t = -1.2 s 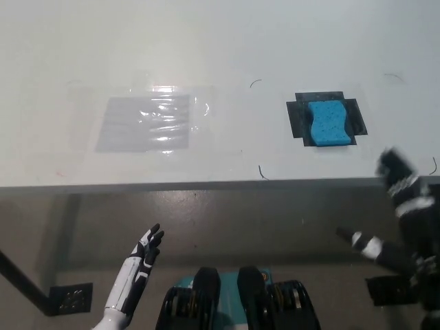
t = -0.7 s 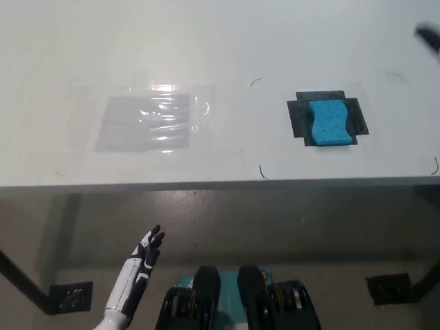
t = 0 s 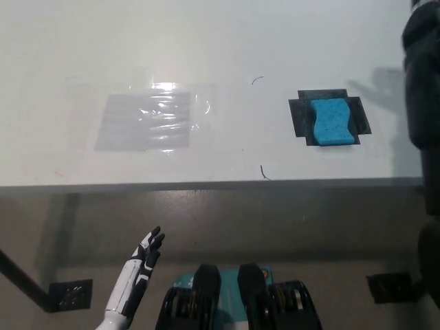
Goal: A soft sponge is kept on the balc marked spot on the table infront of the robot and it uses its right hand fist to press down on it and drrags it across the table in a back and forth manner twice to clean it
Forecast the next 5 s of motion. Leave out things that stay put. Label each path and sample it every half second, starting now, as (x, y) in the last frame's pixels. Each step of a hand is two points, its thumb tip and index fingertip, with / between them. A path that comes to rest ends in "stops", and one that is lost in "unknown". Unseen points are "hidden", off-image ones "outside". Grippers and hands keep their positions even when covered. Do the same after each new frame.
blue sponge: (330, 122) (330, 122) (327, 127) (315, 130) (262, 141) (201, 156) (269, 146) (390, 130) hidden (412, 145) (305, 132)
left robot hand: (158, 253)/(159, 227) (161, 249)/(162, 223) (163, 244)/(164, 219) (163, 244)/(164, 219) (162, 244)/(164, 219) (162, 245)/(164, 218) (161, 250)/(163, 221) (159, 259)/(162, 230) (159, 264)/(162, 235) (160, 265)/(163, 236) (164, 267)/(166, 237)
right robot hand: outside (298, 61)/(319, 58) (287, 99)/(305, 95) (275, 109)/(304, 102) (222, 126)/(259, 111) (158, 150)/(192, 126) (231, 138)/(264, 117) (362, 115)/(394, 102) outside (393, 112)/(414, 107) (273, 106)/(311, 101)

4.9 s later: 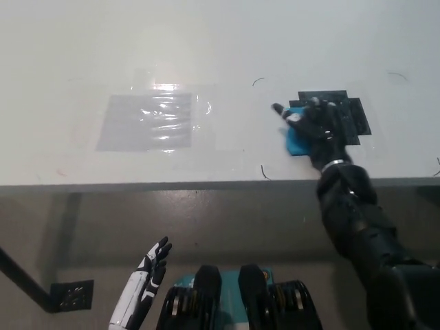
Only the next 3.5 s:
blue sponge: (305, 131) (305, 132) (327, 126) (332, 124) stops
left robot hand: (164, 267)/(166, 237) (164, 267)/(166, 238) (164, 269)/(166, 242) (164, 270)/(166, 243) (164, 270)/(166, 243) (163, 268)/(165, 243) (162, 262)/(163, 238) (162, 256)/(164, 232)
right robot hand: (273, 105)/(311, 101) (271, 109)/(309, 103) (306, 93)/(331, 77) (332, 81)/(381, 38) (350, 120)/(402, 67) (350, 227)/(402, 158) (323, 290)/(356, 226) (318, 286)/(348, 223)

